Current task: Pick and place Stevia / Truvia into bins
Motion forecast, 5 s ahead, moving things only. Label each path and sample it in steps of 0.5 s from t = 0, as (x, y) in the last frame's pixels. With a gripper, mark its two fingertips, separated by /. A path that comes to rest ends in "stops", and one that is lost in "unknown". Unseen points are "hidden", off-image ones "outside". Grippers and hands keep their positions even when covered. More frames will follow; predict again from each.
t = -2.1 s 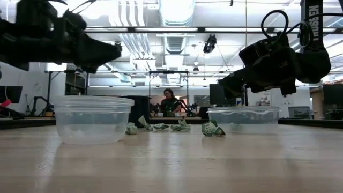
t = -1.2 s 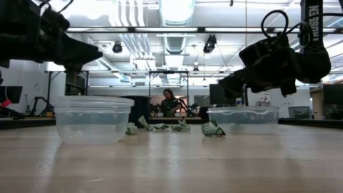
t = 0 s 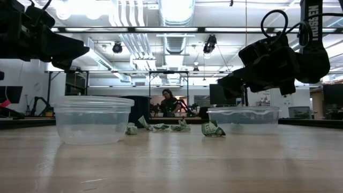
crumpled green sweetener packet: (213, 129) (213, 129) (213, 129) (213, 129) (213, 129) (213, 129) (212, 129) (209, 125) (204, 119) (197, 96) (211, 81)
robot's left gripper: (87, 53)/(82, 50) (88, 57)/(84, 54) (89, 62)/(84, 59) (89, 66)/(85, 63) stops
robot's right gripper: (233, 74)/(220, 81) (230, 68)/(216, 76) (222, 67)/(209, 76) (219, 92)/(204, 96) (220, 97)/(207, 97) (224, 122)/(209, 120) (227, 135)/(212, 133) (218, 133)/(213, 133) (211, 131)/(211, 131) (200, 100)/(199, 100) (212, 61)/(212, 61)

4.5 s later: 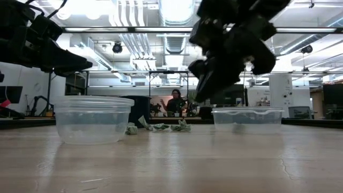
crumpled green sweetener packet: (197, 96) (211, 81) (224, 65) (231, 64) (232, 70) (232, 73) (235, 100) (238, 127) stops
robot's right gripper: (200, 100)/(199, 100) (212, 61)/(212, 61) (223, 63)/(223, 63) (228, 65)/(227, 65) (230, 73)/(230, 73) (229, 74)/(227, 75) (230, 77)/(227, 78) (232, 77)/(227, 80) (216, 67)/(213, 71) (202, 78)/(201, 81) (188, 93)/(189, 95)

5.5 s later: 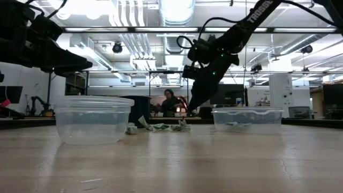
crumpled green sweetener packet: (183, 124) (183, 124) (182, 124) (182, 124) (181, 109) hidden hidden hidden hidden (230, 124) (230, 125)
robot's right gripper: (189, 111)/(188, 112) (182, 120)/(180, 120) (182, 123)/(181, 124) (182, 124)/(182, 124) (184, 118)/(184, 118) (200, 59)/(199, 60) (221, 48)/(220, 49) (235, 56)/(234, 56) (235, 60)/(233, 61) stops

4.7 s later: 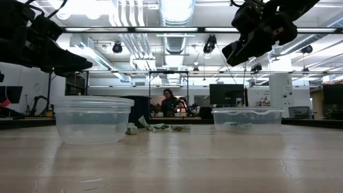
robot's right gripper: (237, 58)/(230, 62) (239, 61)/(233, 66) (242, 57)/(236, 62) (253, 39)/(246, 43) (269, 28)/(263, 32) (295, 3)/(287, 8) (306, 1)/(296, 7) (291, 17)/(285, 21) (288, 36)/(281, 40) (284, 51)/(279, 53) (284, 51)/(278, 54)

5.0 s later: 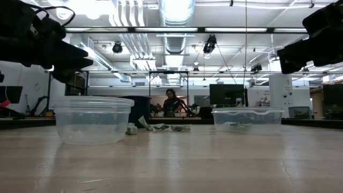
robot's left gripper: (90, 66)/(87, 60) (102, 55)/(99, 50) (125, 76)/(124, 74) (143, 92)/(141, 93) (156, 89)/(154, 91) (162, 110)/(161, 113) (159, 120)/(158, 124) (161, 122)/(160, 126) (164, 120)/(163, 124) (163, 122)/(162, 126) (162, 123)/(162, 125)

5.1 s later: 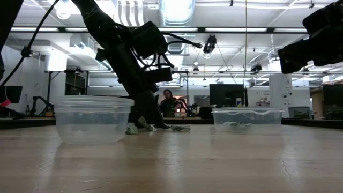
crumpled green sweetener packet: (162, 128) (172, 118) (198, 93) (223, 92) (240, 97) (241, 98) (240, 122) stops
robot's left gripper: (162, 124)/(162, 124) (173, 114)/(173, 114) (200, 87)/(200, 87) (223, 82)/(223, 82) (238, 92)/(238, 92) (238, 92)/(238, 92) (235, 90)/(241, 90) (211, 84)/(216, 83) (186, 94)/(188, 95) (180, 112)/(183, 115) (181, 126)/(185, 129)

